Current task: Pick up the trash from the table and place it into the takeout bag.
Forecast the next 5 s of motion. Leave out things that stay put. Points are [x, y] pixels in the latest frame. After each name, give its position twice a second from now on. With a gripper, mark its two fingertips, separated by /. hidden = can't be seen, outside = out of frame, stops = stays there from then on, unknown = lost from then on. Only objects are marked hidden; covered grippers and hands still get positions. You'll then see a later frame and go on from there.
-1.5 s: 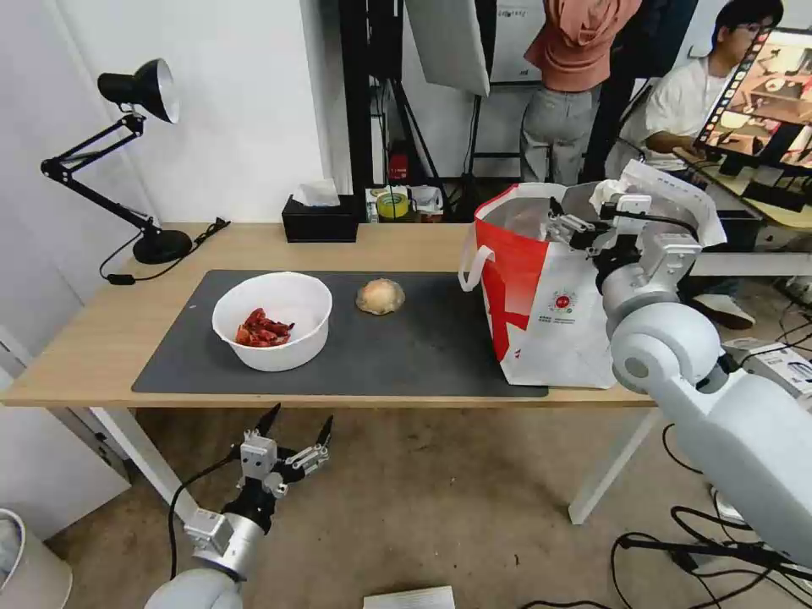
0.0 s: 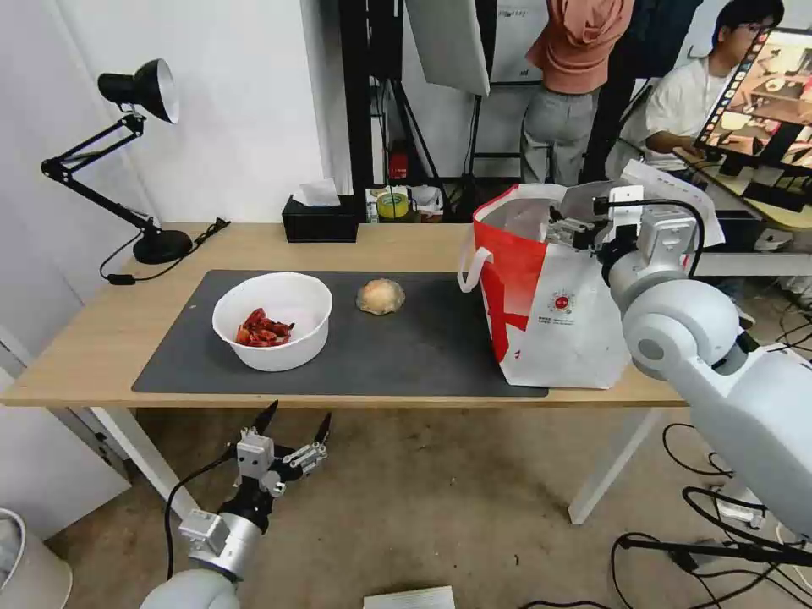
robot's left gripper: [275, 405]/[330, 416] [275, 402]/[330, 414] [267, 394]/[323, 404] [265, 393]/[321, 403] [263, 399]/[318, 408] [264, 400]/[320, 409] [265, 404]/[320, 413] [265, 408]/[320, 417] [258, 413]/[314, 422] [254, 414]/[310, 422] [251, 414]/[307, 422]
robot's right gripper: [619, 202]/[553, 210] [590, 187]/[526, 191] [520, 237]/[467, 252] [509, 293]/[459, 313] [525, 349]/[472, 365] [544, 393]/[488, 404] [546, 402]/[491, 411] [505, 378]/[452, 393] [460, 325]/[409, 342] [430, 285]/[384, 295] [406, 279]/[362, 287]

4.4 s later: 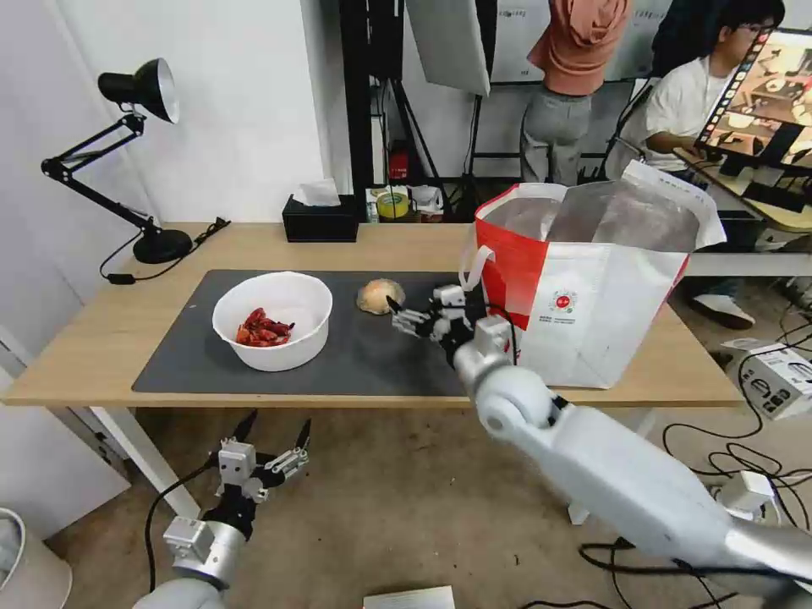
plastic-wrapped bun: [381, 297] [381, 297] [381, 297] [381, 297] [379, 296] [376, 297] [381, 288] [408, 250] [476, 188] [544, 174] [573, 187]
robot's left gripper: [254, 414]/[310, 422] [252, 415]/[307, 422] [247, 413]/[304, 420] [248, 414]/[304, 421] [246, 414]/[303, 420] [247, 417]/[303, 424] [248, 415]/[304, 422] [254, 418]/[310, 425] [261, 421]/[318, 430] [274, 417]/[331, 426] [277, 417]/[334, 427]
robot's right gripper: [435, 288]/[388, 299] [409, 281]/[365, 289] [407, 278]/[365, 286] [400, 277]/[359, 285] [393, 287]/[353, 297] [384, 293]/[360, 299] [387, 300]/[383, 301] [406, 249]/[403, 250] [481, 179]/[478, 179] [567, 179]/[563, 179] [580, 193]/[576, 193]

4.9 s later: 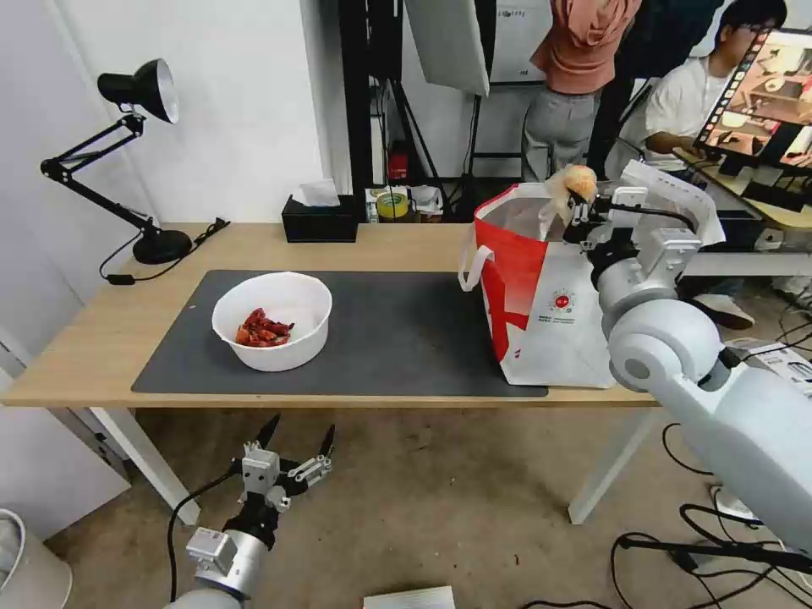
robot's left gripper: [278, 417]/[334, 428] [276, 414]/[333, 424] [277, 414]/[334, 424] [278, 415]/[334, 426] [276, 415]/[333, 425] [273, 414]/[330, 424] [268, 416]/[325, 426] [267, 415]/[323, 424] [266, 415]/[322, 423] [243, 387]/[301, 393] [207, 333]/[265, 334]
robot's right gripper: [577, 189]/[574, 189] [599, 195]/[567, 195] [619, 197]/[555, 198] [620, 197]/[555, 198] [557, 198]/[499, 205] [498, 290]/[450, 313] [514, 350]/[465, 373] [536, 394]/[484, 409] [533, 402]/[480, 416] stops

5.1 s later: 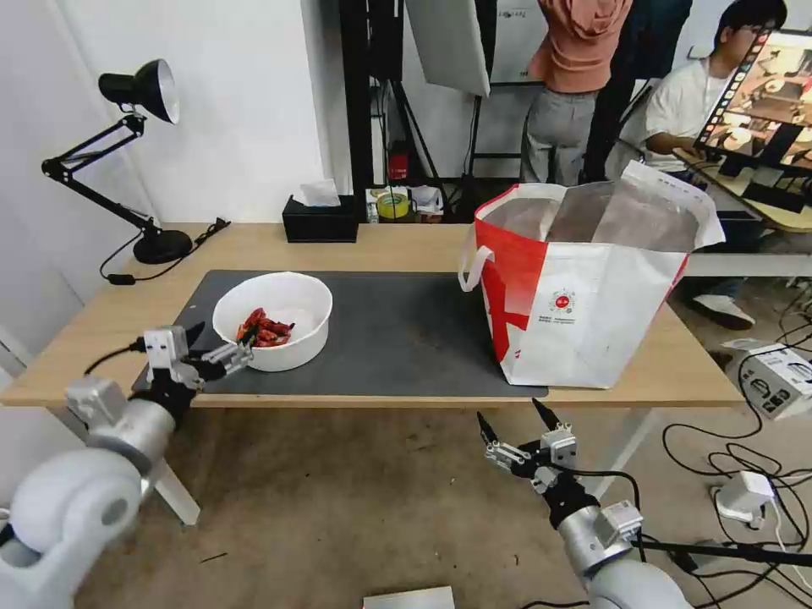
white plastic bowl with crayfish shells: [273, 321] [273, 321] [273, 321] [273, 321] [273, 321] [272, 322] [269, 324] [272, 332] [281, 306] [315, 252] [372, 195]
robot's left gripper: [202, 327]/[259, 327] [193, 312]/[246, 306] [190, 323]/[240, 313] [184, 327]/[232, 314] [188, 332]/[235, 317] [197, 335]/[237, 322] [211, 329]/[228, 324] [228, 326]/[228, 326] [229, 287]/[230, 287] [262, 233]/[262, 233] [318, 166]/[319, 166]

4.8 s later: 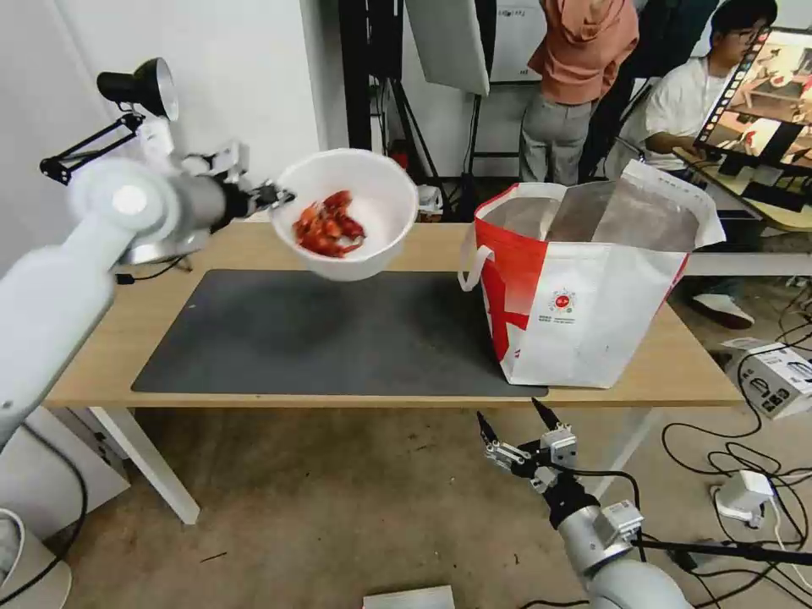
white plastic bowl with crayfish shells: [344, 213] [415, 169] [473, 152] [522, 153] [547, 167] [554, 179] [566, 182] [567, 204] [568, 230] hidden hidden
robot's left gripper: [291, 195]/[291, 195] [358, 138]/[358, 138] [428, 119]/[428, 119] [459, 124]/[459, 124] [485, 137]/[485, 137] [496, 150]/[497, 150] [509, 142]/[509, 142] [514, 173]/[514, 173] [513, 197]/[524, 201] [475, 184]/[518, 194] [443, 173]/[496, 177]

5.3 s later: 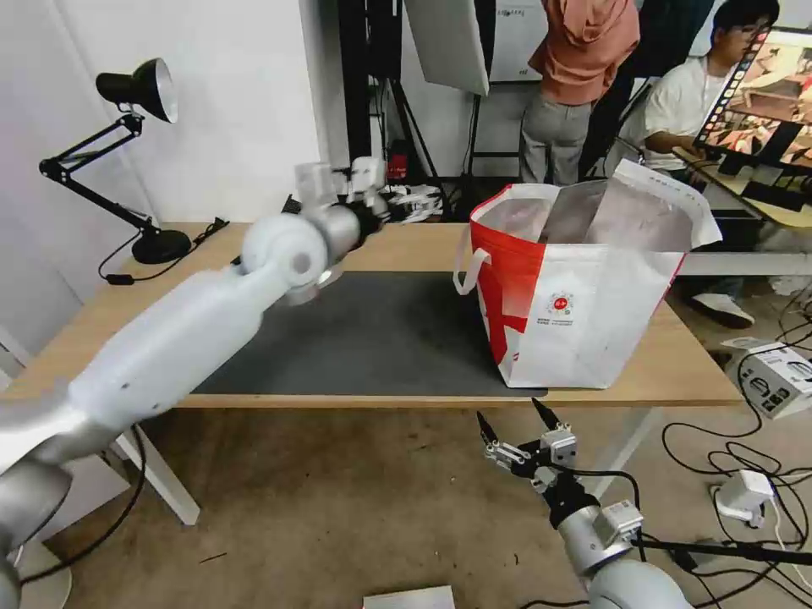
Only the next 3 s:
robot's left gripper: [398, 192]/[447, 193] [309, 228]/[355, 225] [232, 268]/[281, 269] [177, 320]/[232, 318] [168, 376]/[225, 371] [164, 398]/[222, 393] [169, 408]/[226, 403]

